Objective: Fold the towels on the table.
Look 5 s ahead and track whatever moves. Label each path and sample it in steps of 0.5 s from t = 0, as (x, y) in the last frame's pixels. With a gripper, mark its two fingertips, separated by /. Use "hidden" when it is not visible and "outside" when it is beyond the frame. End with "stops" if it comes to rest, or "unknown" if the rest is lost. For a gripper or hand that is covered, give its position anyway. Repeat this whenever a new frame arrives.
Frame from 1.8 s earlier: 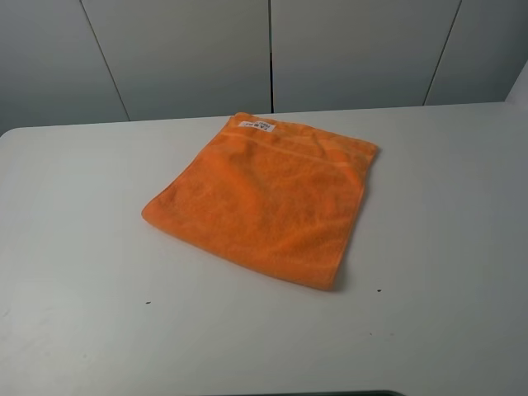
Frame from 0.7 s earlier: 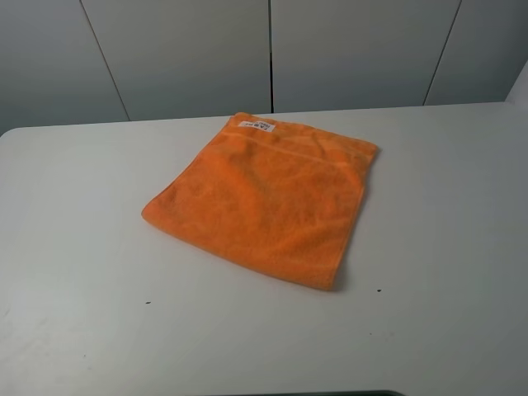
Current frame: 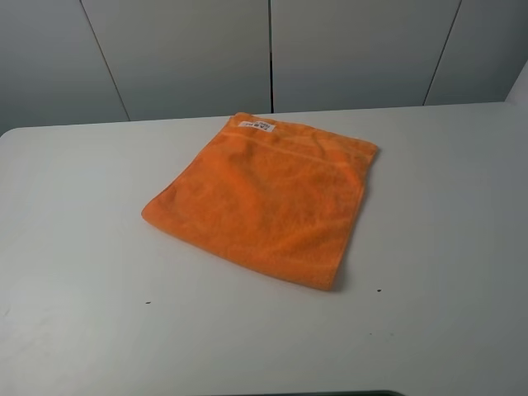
left gripper: outside outside (21, 154)/(0, 158) (76, 183)/(36, 185) (107, 208)/(66, 211) (127, 230)/(92, 235) (140, 240)/(108, 246) (144, 240)/(112, 247) (145, 243)/(114, 250) (147, 245)/(115, 253) (143, 246)/(119, 254)
right gripper: outside outside (459, 183)/(466, 201) (369, 203)/(379, 216) (329, 240)/(348, 245) (309, 278)/(336, 276) (302, 302)/(331, 297) (304, 312)/(331, 306) (304, 312)/(330, 306) (305, 310)/(325, 306) (307, 306)/(316, 306)

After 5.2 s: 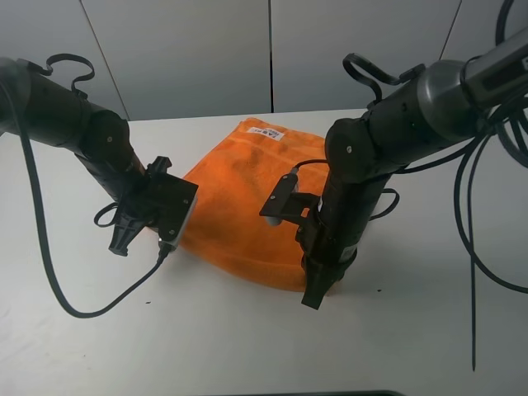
orange towel: (268, 205) (265, 201) (262, 196) (259, 192) (257, 181) (259, 167) (264, 165) (269, 170) stops
left gripper: (132, 250)/(123, 255) (130, 251)/(120, 256) (128, 253)/(118, 257) (126, 254)/(115, 257) (148, 208)/(137, 210) (166, 175)/(156, 177) (184, 170)/(174, 172) (201, 173)/(192, 176) (207, 181)/(198, 183) (208, 176)/(197, 184) (213, 157)/(196, 174)
right gripper: (308, 306)/(317, 307) (319, 292)/(329, 293) (329, 278)/(341, 279) (340, 264)/(353, 265) (345, 224)/(357, 226) (349, 194)/(361, 195) (353, 191)/(365, 192) (358, 197)/(368, 198) (353, 197)/(364, 199) (353, 200)/(356, 194) (357, 190)/(342, 171)

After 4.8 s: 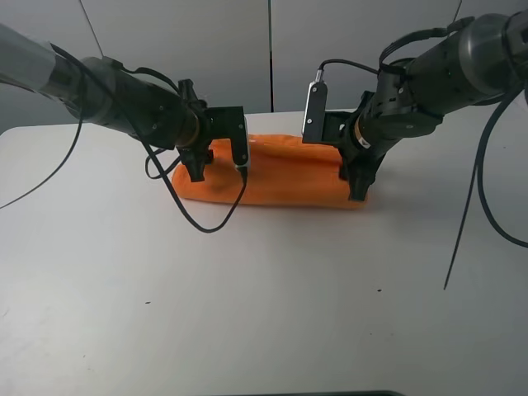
left gripper: (212, 161)/(196, 181) (214, 149)/(196, 160) (200, 155)/(184, 157) (184, 176)/(164, 173) (191, 179)/(160, 175) (197, 184)/(157, 179) (197, 189)/(158, 184) stops
right gripper: (356, 200)/(342, 177) (360, 169)/(344, 157) (356, 159)/(352, 153) (341, 171)/(365, 166) (328, 172)/(368, 168) (321, 170)/(374, 170) (327, 165)/(378, 179) (322, 172)/(371, 191) (324, 173)/(371, 192) (313, 165)/(363, 184) (291, 156)/(344, 175)

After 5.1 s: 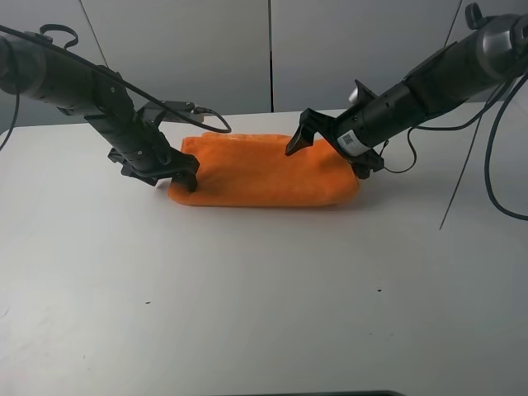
orange towel: (264, 172) (259, 170) (254, 169) (241, 162) (227, 167) (225, 170) (224, 170) stops
left gripper: (193, 191)/(155, 186) (191, 196)/(154, 190) (190, 200)/(153, 194) (190, 198)/(152, 191) (190, 198)/(152, 191) (190, 197)/(152, 190) (184, 175)/(152, 167) (152, 150)/(121, 145) (98, 157)/(52, 161) (97, 131)/(49, 141) (78, 78)/(26, 89)
right gripper: (287, 154)/(340, 173) (292, 152)/(323, 163) (297, 149)/(305, 152) (267, 126)/(276, 130) (231, 148)/(240, 153) (229, 165)/(238, 169) (227, 172)/(236, 175) (227, 171)/(236, 174) (227, 171)/(236, 174) (201, 140)/(234, 166) (132, 134)/(177, 162)

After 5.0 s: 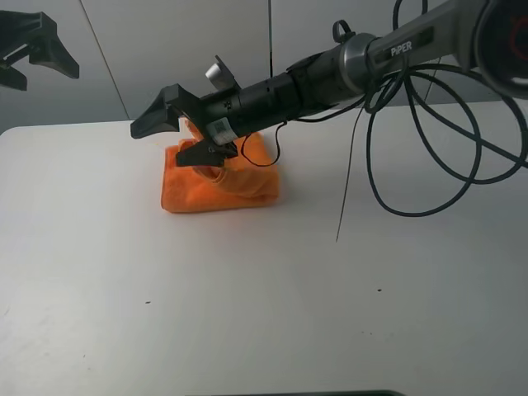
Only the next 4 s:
left gripper: (78, 78)/(26, 89) (70, 78)/(16, 89) (58, 67)/(1, 77) outside outside outside outside outside outside
right gripper: (132, 134)/(177, 162) (158, 115)/(203, 138) (242, 85)/(289, 101) (343, 74)/(405, 79) (455, 68)/(503, 73) outside outside outside outside

